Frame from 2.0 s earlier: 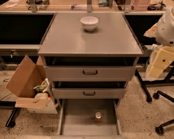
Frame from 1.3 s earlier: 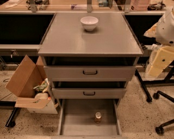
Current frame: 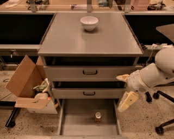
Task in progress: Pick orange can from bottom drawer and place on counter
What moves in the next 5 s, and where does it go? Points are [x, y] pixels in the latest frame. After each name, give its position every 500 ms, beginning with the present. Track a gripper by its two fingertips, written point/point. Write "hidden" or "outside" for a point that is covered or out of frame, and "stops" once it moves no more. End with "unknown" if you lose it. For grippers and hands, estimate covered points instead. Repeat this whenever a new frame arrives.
robot gripper with yellow fingers: [120, 110]/[117, 78] [116, 113]/[115, 82] [112, 115]/[112, 86] [108, 117]/[110, 91] [103, 119]/[106, 96] [103, 119]/[106, 97] [102, 120]/[105, 98] [101, 122]/[105, 101] [101, 124]/[104, 104] [100, 125]/[103, 106] [98, 125]/[102, 106]

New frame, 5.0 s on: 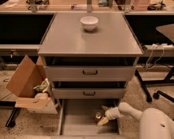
orange can: [98, 118] [98, 117] [98, 117] [102, 113] [104, 111] [110, 108] [118, 105] [119, 101] [121, 90] [123, 77] [124, 70]
robot gripper with yellow fingers: [98, 125]/[102, 106] [97, 122]/[99, 110] [97, 120]/[98, 112] [101, 116]/[103, 107] [103, 115]/[105, 106] [110, 113]/[111, 102] [118, 112]/[120, 99] [118, 108]/[120, 95] [120, 96]/[122, 82] [122, 82]/[124, 69] [122, 75]/[125, 61]

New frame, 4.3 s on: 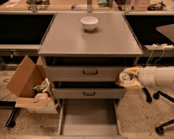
orange can: [123, 79] [124, 72] [125, 65] [124, 53] [119, 38] [115, 33] [113, 31] [113, 31] [113, 32] stops
robot gripper with yellow fingers: [122, 85]/[124, 71] [122, 78]/[125, 64] [123, 71]/[125, 56] [122, 58]/[125, 43] [117, 41]/[121, 27] [113, 34]/[117, 23] [111, 31]/[115, 22] [111, 30]/[114, 22] [110, 30]/[114, 24] [110, 30]/[114, 25] [110, 31]/[113, 25]

